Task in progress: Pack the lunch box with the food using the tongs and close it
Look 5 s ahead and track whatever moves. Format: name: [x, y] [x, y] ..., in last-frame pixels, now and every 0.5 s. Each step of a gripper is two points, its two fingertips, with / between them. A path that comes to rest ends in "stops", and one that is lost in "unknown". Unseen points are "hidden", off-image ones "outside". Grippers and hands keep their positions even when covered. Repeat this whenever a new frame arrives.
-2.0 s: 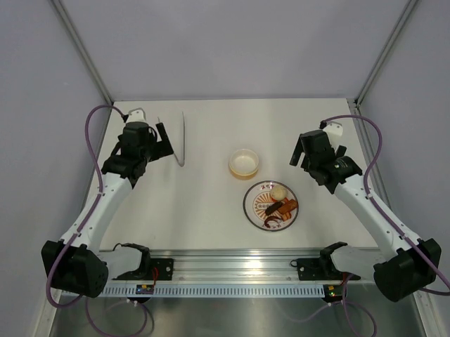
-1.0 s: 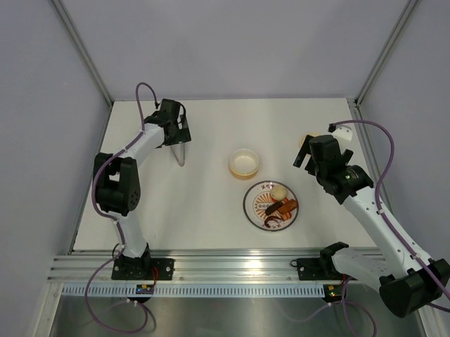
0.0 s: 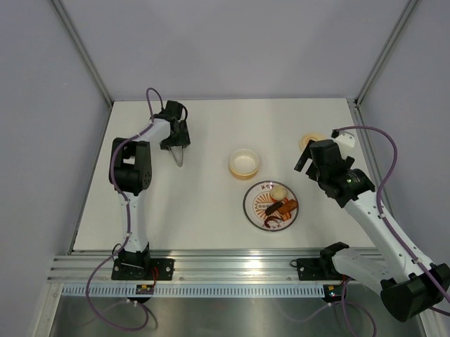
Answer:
metal tongs: [175, 140] [174, 140] [193, 143] [191, 163] [192, 176] [194, 181] [199, 184] [227, 193] [246, 197] [252, 197] [255, 198]
robot's left gripper: [169, 149]/[184, 146] [173, 149]/[179, 148] [191, 151]/[195, 151] [189, 171]/[193, 171] [186, 184]/[195, 185] [187, 186]/[195, 187] [193, 188]/[201, 190] [220, 198]/[227, 202] [237, 199]/[245, 205] [243, 199]/[252, 204] [247, 201]/[257, 207]
robot's right gripper: [303, 162]/[327, 173] [304, 164]/[328, 175] [304, 164]/[329, 174] [304, 163]/[329, 173] [301, 163]/[326, 173] [299, 163]/[324, 173] [298, 164]/[322, 175] [313, 170]/[334, 184] stops

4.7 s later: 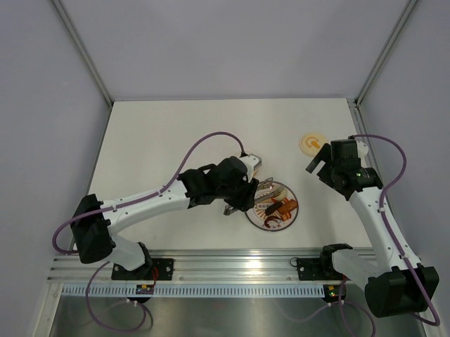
metal tongs: [254, 197] [256, 198] [258, 199] [257, 200] [254, 197] [244, 183] [231, 167] [231, 169] [230, 171] stops
pale round bun: [278, 192] [278, 192] [278, 192] [277, 192] [274, 187] [263, 171] [246, 154] [245, 157] [244, 160] stops
robot's left gripper: [244, 199]/[254, 205] [247, 202]/[257, 208] [247, 200]/[258, 207] [250, 204]/[256, 208] [248, 200]/[253, 204] [236, 184]/[241, 186] [225, 170]/[230, 172] [226, 171]/[231, 173] [226, 173]/[231, 175] [225, 177]/[230, 179] [222, 176]/[234, 180]

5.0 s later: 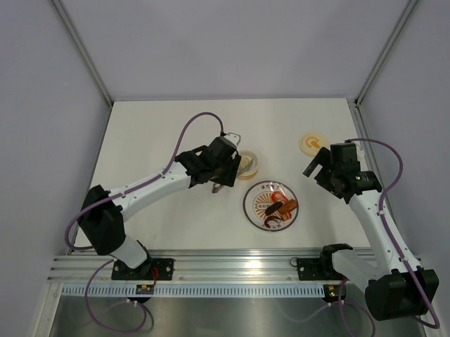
metal tongs: [231, 173] [230, 170] [230, 176] [244, 208] [254, 223] [259, 217] [262, 215] [262, 216] [260, 216] [255, 215] [252, 214]
small red and white food piece: [285, 215] [285, 215] [285, 215] [285, 215] [285, 215] [285, 215] [285, 215] [285, 215] [283, 213] [278, 209] [275, 207]
orange-brown chicken wing: [288, 206] [288, 206] [288, 206] [288, 206] [288, 206] [288, 206] [288, 206] [288, 205] [286, 204] [283, 202] [280, 200]
robot's left gripper: [222, 176]/[234, 180] [224, 171]/[233, 174] [225, 178]/[229, 180] [241, 216]/[244, 220] [248, 228]/[250, 232] [253, 221]/[257, 226] [256, 216]/[262, 223] [257, 219]/[262, 226] [255, 220]/[261, 229] [252, 219]/[256, 225] [247, 216]/[251, 221]

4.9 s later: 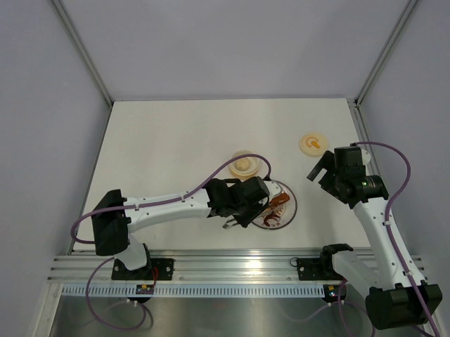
metal tongs: [252, 214] [251, 216] [250, 217] [248, 202] [244, 186] [235, 168] [236, 169] [236, 170] [226, 163] [199, 143] [187, 148]
small red and white food piece: [275, 206] [274, 208] [273, 208] [271, 191] [266, 173] [250, 152] [250, 154] [251, 158] stops
robot's left gripper: [247, 216]/[251, 221] [246, 218]/[250, 224] [247, 221]/[250, 225] [249, 216]/[252, 220] [234, 181]/[238, 184] [230, 172]/[234, 173] [231, 173]/[236, 174] [230, 174]/[237, 176] [231, 172]/[235, 173] [196, 148]/[200, 148] [186, 157]/[191, 157]
robot's right gripper: [311, 176]/[333, 191] [311, 177]/[333, 192] [311, 176]/[332, 191] [310, 176]/[332, 191] [310, 176]/[331, 191] [309, 177]/[330, 191] [309, 177]/[331, 192] [309, 177]/[330, 192] [309, 177]/[330, 192] [304, 174]/[324, 188] [302, 172]/[322, 187]

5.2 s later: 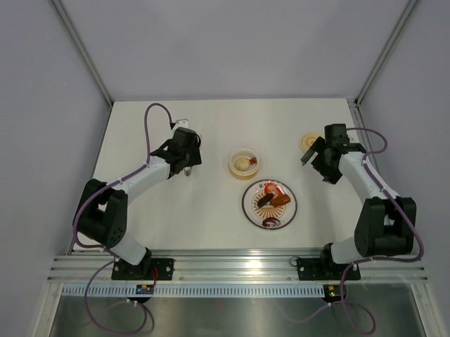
metal tongs: [188, 150] [191, 163] stops
cream lid with orange handle: [314, 145] [314, 145] [314, 145] [313, 145] [309, 149] [307, 152] stops
robot's left gripper: [183, 159]/[196, 157] [177, 160]/[200, 157] [174, 160]/[198, 157] [174, 164]/[198, 162] stops
robot's right gripper: [305, 164]/[324, 179] [314, 133]/[332, 145] [308, 136]/[328, 142] [303, 139]/[321, 144] [303, 148]/[322, 152] [300, 150]/[316, 152] [300, 155]/[316, 157] [304, 152]/[315, 154] [304, 156]/[314, 158] [301, 149]/[317, 155] [302, 147]/[314, 153]

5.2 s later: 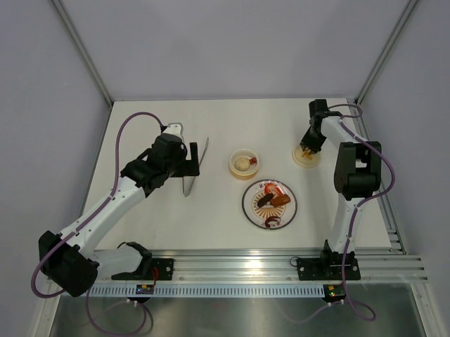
cream lid with orange handle: [307, 156] [303, 151] [268, 140] [244, 153] [242, 158] [243, 160] stops
robot's left gripper: [173, 166]/[198, 166] [173, 167]/[197, 167] [171, 166]/[196, 165] [169, 164]/[194, 161] [169, 164]/[194, 161] [169, 164]/[194, 162] [169, 164]/[194, 162] [169, 164]/[194, 162] [169, 165]/[194, 162] [179, 166]/[201, 164] [208, 161]/[208, 161]
robot's right gripper: [305, 150]/[309, 153] [304, 146]/[304, 146] [264, 137]/[264, 137] [244, 150]/[244, 150] [243, 153]/[243, 153] [243, 155]/[243, 155] [245, 157]/[245, 157] [245, 158]/[245, 158] [241, 158]/[247, 157] [239, 147]/[255, 146] [244, 152]/[257, 151]

